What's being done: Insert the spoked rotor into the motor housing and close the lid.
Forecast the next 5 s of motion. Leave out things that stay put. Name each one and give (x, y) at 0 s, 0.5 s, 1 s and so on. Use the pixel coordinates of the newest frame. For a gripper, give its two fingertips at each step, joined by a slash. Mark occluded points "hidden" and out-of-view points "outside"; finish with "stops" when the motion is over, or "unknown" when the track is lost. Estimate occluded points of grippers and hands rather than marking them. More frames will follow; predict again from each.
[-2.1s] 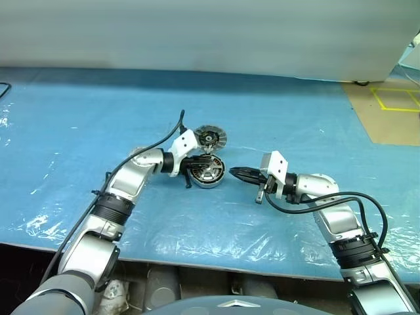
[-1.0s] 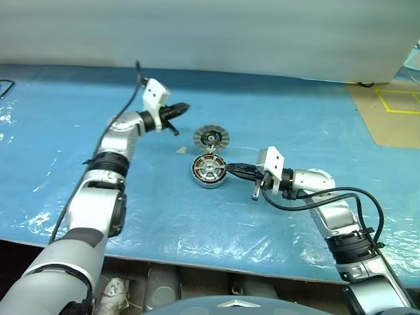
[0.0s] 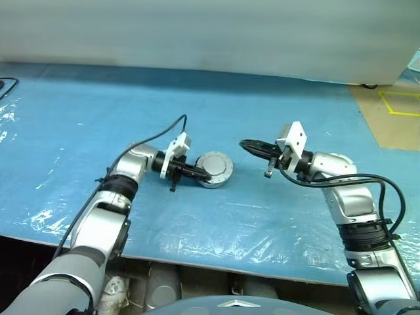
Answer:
round silver motor housing: (213, 171) (210, 171) (207, 171) (206, 172) (204, 172) (202, 173) (201, 173) (201, 176) stops
round silver motor lid: (214, 167) (211, 167) (208, 166) (206, 167) (204, 168) (202, 169) (201, 170) (201, 172) stops
left gripper: (210, 175)/(210, 179) (198, 174)/(198, 176) (184, 168)/(184, 170) (180, 165)/(181, 167) (176, 163)/(177, 165) (175, 162)/(176, 164) (175, 163)/(177, 165) (176, 163)/(177, 165) (177, 164)/(178, 166) (180, 166)/(181, 168) (185, 168)/(186, 170)
right gripper: (241, 141)/(240, 144) (221, 149)/(214, 164) (209, 152)/(198, 179) (206, 153)/(194, 180) (202, 154)/(191, 181) (200, 155)/(189, 178) (199, 156)/(190, 175) (198, 157)/(190, 177) (197, 160)/(190, 181) stops

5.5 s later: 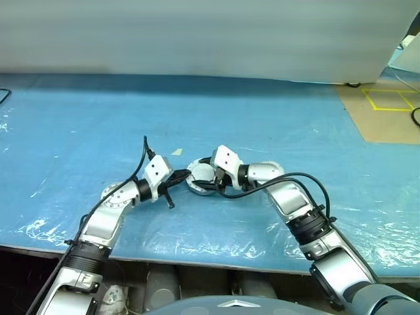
round silver motor housing: (203, 178) (204, 179) (204, 180) (204, 181) (203, 169) (202, 153) (202, 140) (197, 137) (192, 142) (188, 145) (188, 144)
round silver motor lid: (203, 175) (204, 176) (204, 177) (204, 178) (202, 166) (201, 150) (202, 137) (197, 135) (192, 140) (188, 143) (188, 142)
left gripper: (190, 170)/(191, 173) (191, 169)/(192, 171) (191, 169)/(192, 171) (192, 168)/(193, 170) (183, 157)/(184, 159) (171, 144)/(172, 147) (183, 146)/(183, 150) (197, 142)/(195, 150) (196, 136)/(193, 147) (194, 131)/(192, 144) (193, 129)/(191, 143)
right gripper: (199, 161)/(192, 182) (202, 167)/(198, 182) (205, 174)/(205, 184) (208, 181)/(211, 186) (211, 164)/(214, 171) (214, 145)/(216, 154) (215, 133)/(216, 143) (211, 131)/(212, 142) (206, 135)/(207, 145) (203, 137)/(204, 148) (204, 133)/(205, 144)

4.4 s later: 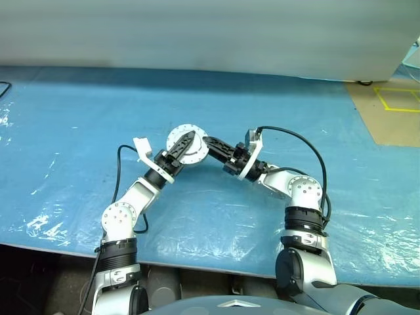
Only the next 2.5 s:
round silver motor housing: (188, 146) (188, 144) (188, 142) (163, 145) (138, 146) (114, 148)
round silver motor lid: (188, 144) (188, 142) (188, 140) (163, 143) (138, 144) (113, 144)
left gripper: (194, 131)/(192, 144) (194, 130)/(192, 143) (190, 127)/(188, 141) (161, 130)/(162, 144) (132, 130)/(135, 145) (103, 130)/(108, 145)
right gripper: (203, 138)/(204, 148) (203, 135)/(204, 146) (208, 123)/(207, 135) (214, 113)/(212, 127) (213, 111)/(211, 126) (212, 110)/(210, 124)

